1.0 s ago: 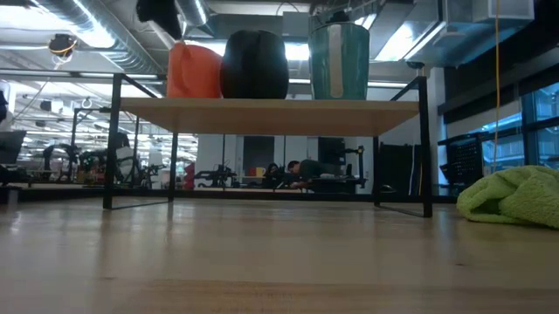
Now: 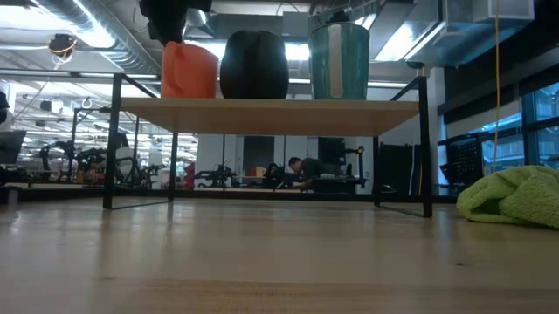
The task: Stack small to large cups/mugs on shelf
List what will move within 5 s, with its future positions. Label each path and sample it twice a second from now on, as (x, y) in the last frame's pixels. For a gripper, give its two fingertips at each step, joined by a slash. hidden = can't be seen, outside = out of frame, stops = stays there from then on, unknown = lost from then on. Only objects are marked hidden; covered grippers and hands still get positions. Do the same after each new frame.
robot's left gripper: (177, 63)/(177, 63) (178, 60)/(178, 60) outside outside outside outside outside outside outside outside outside
robot's right gripper: outside outside outside outside outside outside outside outside outside outside outside/(462, 11)

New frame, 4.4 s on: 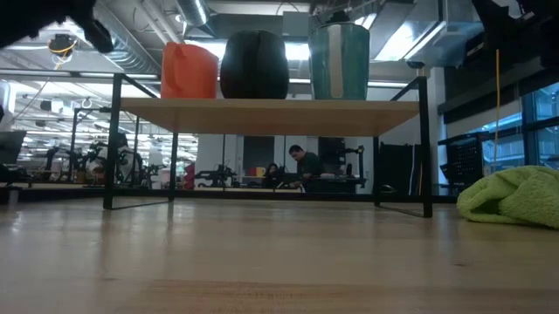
robot's left gripper: outside outside (143, 48)/(142, 46) (143, 68)/(142, 67) stops
robot's right gripper: outside outside/(465, 4) (469, 35)/(452, 45) (450, 88)/(439, 91) stops

